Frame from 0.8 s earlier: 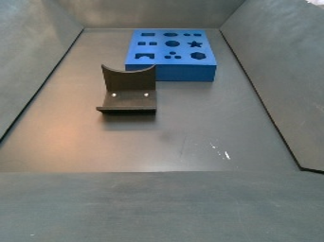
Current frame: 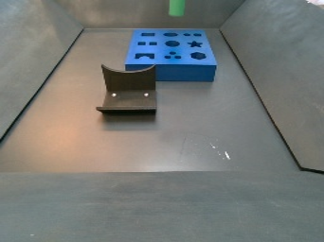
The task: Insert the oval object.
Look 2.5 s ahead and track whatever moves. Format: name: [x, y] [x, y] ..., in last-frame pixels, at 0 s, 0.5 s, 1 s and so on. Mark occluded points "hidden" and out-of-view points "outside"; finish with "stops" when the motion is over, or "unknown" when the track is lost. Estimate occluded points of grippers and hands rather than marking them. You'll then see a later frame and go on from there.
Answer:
green oval peg: [177, 8] [171, 15] [172, 18] [172, 19] stops

